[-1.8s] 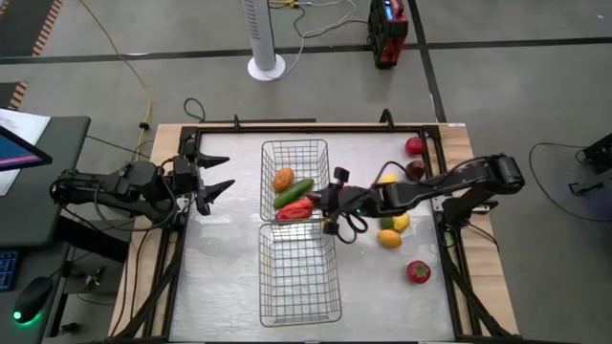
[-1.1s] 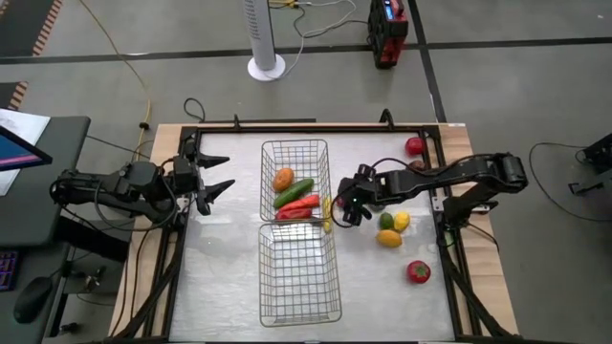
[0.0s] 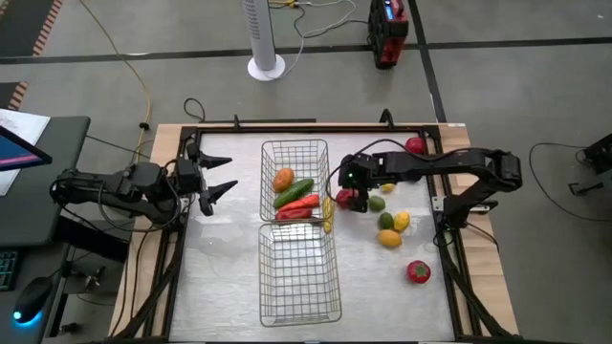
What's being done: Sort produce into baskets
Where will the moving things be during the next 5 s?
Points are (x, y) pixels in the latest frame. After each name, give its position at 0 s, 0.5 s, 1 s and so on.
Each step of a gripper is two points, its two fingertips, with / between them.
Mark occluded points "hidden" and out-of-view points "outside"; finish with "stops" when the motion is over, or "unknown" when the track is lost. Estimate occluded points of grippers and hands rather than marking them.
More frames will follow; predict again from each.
red bell pepper: (346, 199) (347, 201) (338, 190) (321, 184) (314, 202) stops
green avocado: (377, 204) (377, 204) (377, 204) (377, 204) (377, 204) hidden hidden hidden (318, 242) (307, 267) (291, 276)
robot's right gripper: (346, 199)/(349, 177) (349, 211)/(351, 190) (348, 195)/(352, 175) (306, 197)/(311, 174) (329, 195)/(335, 172) (370, 211)/(378, 191) (374, 209)/(379, 197) (363, 200)/(367, 189) (326, 226)/(328, 212) (326, 252)/(326, 232) (367, 229)/(374, 212)

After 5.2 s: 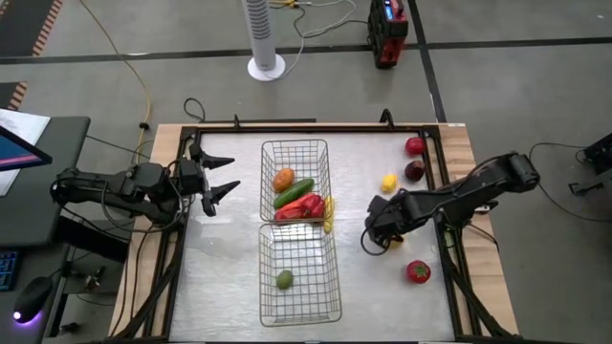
dark green lime: hidden hidden hidden (343, 222) (322, 230) (301, 238) (284, 245) stops
orange mango: (389, 238) (389, 238) (389, 238) (389, 238) hidden hidden hidden hidden (326, 243) (311, 267) (300, 293)
robot's right gripper: (379, 225)/(389, 210) (381, 226)/(394, 214) (374, 223)/(380, 215) (339, 228)/(343, 216) (322, 247)/(324, 228) (376, 243)/(382, 225) (386, 244)/(392, 228) (377, 241)/(380, 228) (330, 248)/(331, 231) (318, 263)/(318, 239) (384, 218)/(389, 199)

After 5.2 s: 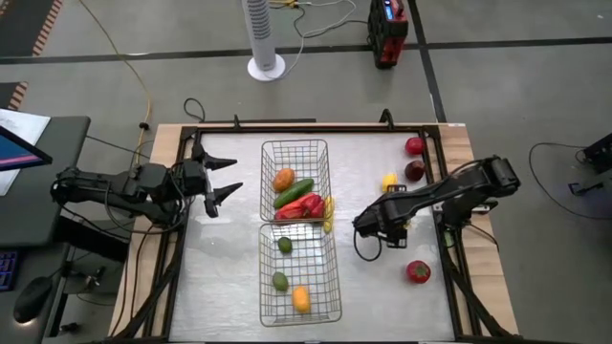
yellow lemon: (401, 221) hidden (395, 224) (365, 238) (334, 251) (313, 257) (298, 259) (286, 260) stops
yellow lemon: (388, 183) (388, 183) (388, 183) (388, 183) (388, 183) hidden hidden hidden hidden hidden (319, 228)
robot's right gripper: (399, 225)/(399, 205) (412, 225)/(404, 205) (408, 222)/(403, 210) (370, 222)/(373, 207) (320, 256)/(320, 238) (347, 233)/(350, 209) (382, 202)/(382, 183) (395, 192)/(389, 174) (393, 190)/(389, 178) (370, 201)/(370, 188) (315, 241)/(315, 222)

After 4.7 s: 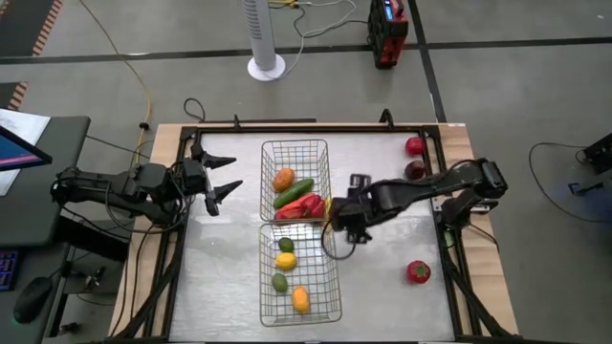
red tomato: (418, 271) (418, 271) (418, 271) (418, 271) (418, 271) (418, 271) hidden hidden (390, 265) (343, 251) (317, 254)
robot's right gripper: (348, 215)/(349, 201) (314, 247)/(314, 225) (346, 220)/(349, 200) (388, 203)/(399, 188) (392, 250)/(401, 232) (405, 271)/(416, 249) (412, 280)/(423, 258) (412, 282)/(423, 263) (380, 284)/(386, 265) (328, 258)/(329, 237) (313, 264)/(313, 241)

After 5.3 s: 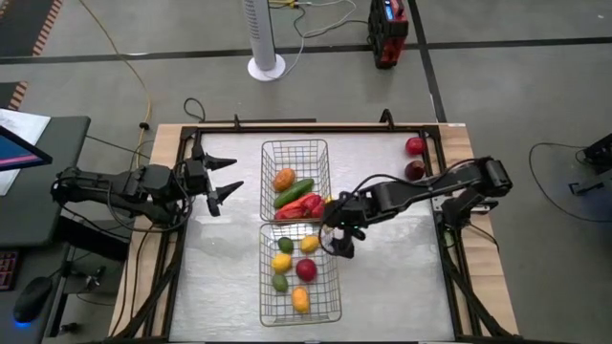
dark purple plum: (415, 170) (415, 170) hidden (412, 173) (403, 183) (394, 193) (396, 213) (398, 227) (401, 230) hidden hidden
robot's right gripper: (330, 246)/(333, 223) (360, 229)/(367, 207) (387, 194)/(400, 176) (408, 173)/(426, 159) (402, 174)/(421, 162) (383, 196)/(399, 183) (385, 198)/(402, 183) (387, 226)/(403, 212) (382, 220)/(399, 206) (392, 230)/(411, 217) (395, 235)/(412, 219)

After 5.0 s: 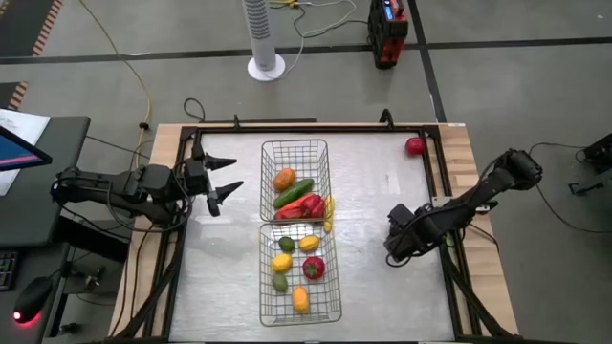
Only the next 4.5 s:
dark purple plum: hidden hidden hidden hidden (384, 212) hidden hidden hidden hidden (351, 204)
robot's right gripper: (395, 235)/(412, 219) (392, 233)/(409, 217) (393, 229)/(412, 217) (393, 233)/(411, 220) (391, 233)/(407, 220) (378, 220)/(396, 210) (379, 209)/(397, 199) (382, 212)/(399, 203) (383, 213)/(397, 205) (347, 206)/(359, 193)

